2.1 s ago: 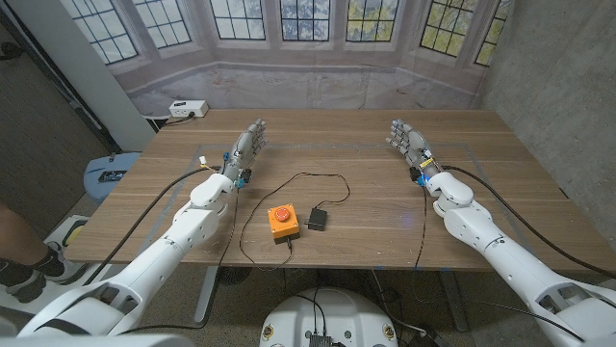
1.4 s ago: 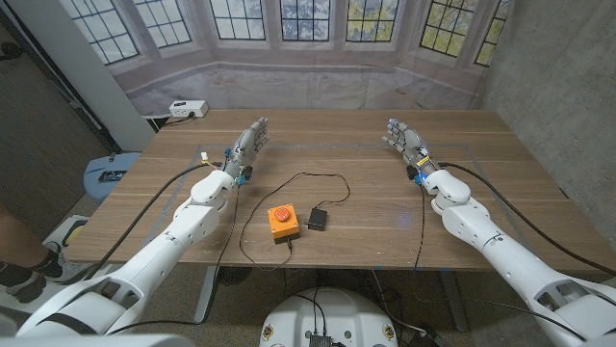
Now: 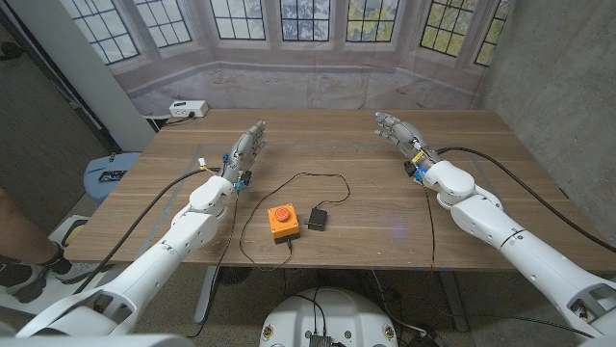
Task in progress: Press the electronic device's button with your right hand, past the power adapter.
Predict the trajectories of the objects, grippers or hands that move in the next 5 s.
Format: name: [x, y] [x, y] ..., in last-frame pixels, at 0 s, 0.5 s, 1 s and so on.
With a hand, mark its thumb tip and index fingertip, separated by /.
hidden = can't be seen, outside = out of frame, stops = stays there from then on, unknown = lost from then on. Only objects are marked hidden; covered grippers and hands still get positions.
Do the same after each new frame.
right robot hand: [375, 132]/[376, 114] [372, 128]/[371, 111] [368, 127]/[363, 112] [361, 126]/[355, 114] [353, 127]/[349, 116] [348, 131]/[344, 121] [343, 136]/[340, 125] [338, 143]/[335, 133] [335, 151]/[331, 141] [331, 159]/[327, 150] [328, 166]/[324, 157]

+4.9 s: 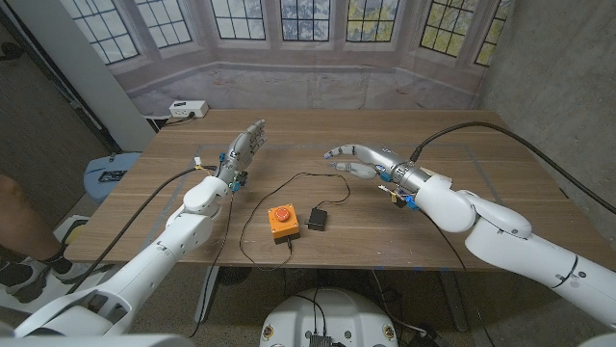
right robot hand: [329, 165]/[324, 156] [326, 171]/[321, 162] [322, 178]/[317, 169] [317, 186]/[312, 176] [312, 194]/[307, 183] [310, 197]/[302, 187] [306, 202]/[297, 191] [300, 208]/[291, 197] [295, 213]/[286, 203] [292, 215]/[282, 206] [290, 218]/[279, 208]

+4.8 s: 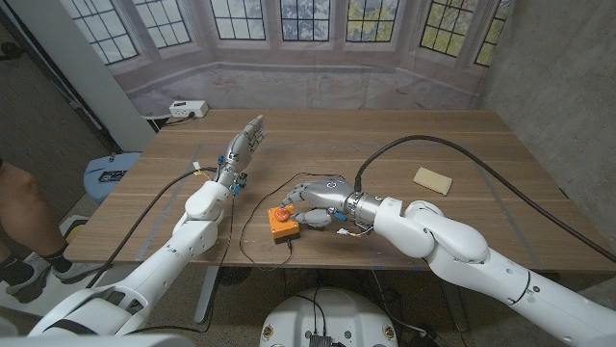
robot's right hand: [286, 210] [283, 213] [280, 216] [281, 217] [282, 217] [283, 218] [283, 218] [285, 219] [286, 221] [286, 227] [287, 229]

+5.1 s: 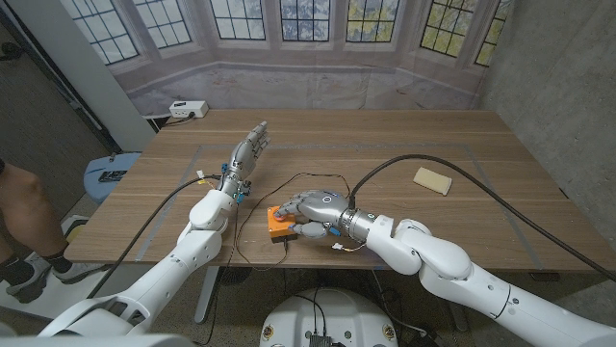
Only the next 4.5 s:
right robot hand: [289, 227]/[274, 215] [289, 227]/[274, 215] [291, 228]/[275, 216] [289, 223]/[276, 212] [288, 218]/[276, 208] [288, 212]/[277, 202] [290, 204]/[279, 194] [292, 195]/[282, 185] [294, 186]/[284, 177] [295, 181]/[286, 173]

